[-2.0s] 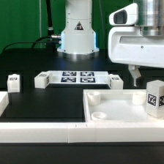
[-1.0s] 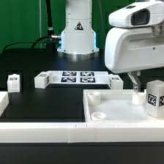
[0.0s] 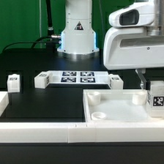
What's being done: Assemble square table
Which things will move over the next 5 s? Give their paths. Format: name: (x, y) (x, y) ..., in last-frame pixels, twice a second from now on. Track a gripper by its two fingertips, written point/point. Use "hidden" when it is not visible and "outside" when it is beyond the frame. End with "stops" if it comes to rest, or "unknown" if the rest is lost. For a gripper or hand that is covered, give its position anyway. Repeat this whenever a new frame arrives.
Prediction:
gripper: (150, 89)/outside (150, 89)/outside (151, 88)/outside (144, 86)/outside (142, 88)/outside (145, 89)/outside (153, 88)/outside (152, 87)/outside (155, 87)/outside (155, 85)/outside (146, 86)/outside

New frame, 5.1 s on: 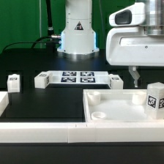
gripper: (144, 87)/outside (143, 92)/outside (145, 93)/outside (152, 92)/outside (150, 90)/outside (152, 89)/outside (143, 89)/outside (141, 91)/outside (144, 93)/outside (149, 93)/outside (150, 92)/(163, 90)

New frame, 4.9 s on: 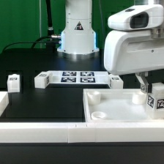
white table leg with tags: (157, 101) (157, 101) (153, 101) (150, 101) stops
white square tabletop: (125, 107) (125, 108) (124, 107) (121, 106) stops
gripper: (150, 92)/(163, 90) (151, 90)/outside (147, 90)/(163, 91) (140, 89)/outside (135, 71)/outside (126, 73)/(159, 72) (113, 78)/(144, 77) (107, 79)/(134, 78) (106, 78)/(133, 77) (105, 81)/(130, 80) (104, 80)/(129, 79)

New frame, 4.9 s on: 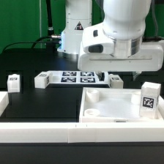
white table leg with tags: (116, 82) (116, 82) (116, 82) (116, 82) (116, 82) (116, 77) (118, 66) (120, 64) (119, 61) (118, 59) (111, 63)
gripper: (104, 80)/(129, 79) (103, 81)/(127, 80) (107, 82)/(131, 81) (106, 82)/(130, 81) (105, 86)/(128, 85) (111, 86)/(121, 85) (113, 72)/(123, 71) (115, 64)/(126, 63) (114, 56)/(126, 54) (113, 59)/(127, 58) (105, 57)/(119, 56)

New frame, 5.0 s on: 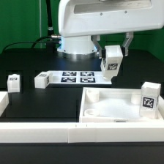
white table leg with tags: (111, 63) (99, 72) (96, 77) (102, 79) (95, 87) (94, 89) (95, 92) (96, 95) (89, 97) (82, 99) (81, 99)
white square tabletop: (121, 106) (121, 106) (121, 106) (121, 106) (121, 106) (121, 106) (120, 106) (118, 106) stops
gripper: (105, 57)/(119, 56) (92, 63)/(107, 63) (89, 68)/(104, 68) (95, 69)/(110, 69) (88, 77)/(104, 77) (85, 80)/(100, 80) (88, 84)/(103, 84) (88, 86)/(103, 86) (79, 86)/(111, 86) (71, 81)/(106, 81) (72, 79)/(107, 78)

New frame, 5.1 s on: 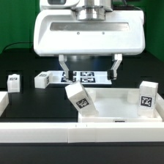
white table leg with tags: (81, 99) (81, 99) (81, 99) (81, 99) (81, 99) (82, 99) (82, 99) (83, 99) (86, 98) (87, 98) (87, 97)
gripper: (72, 80)/(107, 79) (74, 68)/(109, 63) (62, 75)/(97, 69) (57, 77)/(92, 71) (57, 91)/(92, 85) (61, 94)/(93, 89) (70, 92)/(86, 89) (71, 90)/(87, 88) (77, 92)/(93, 91) (79, 93)/(95, 92) (79, 93)/(93, 94)

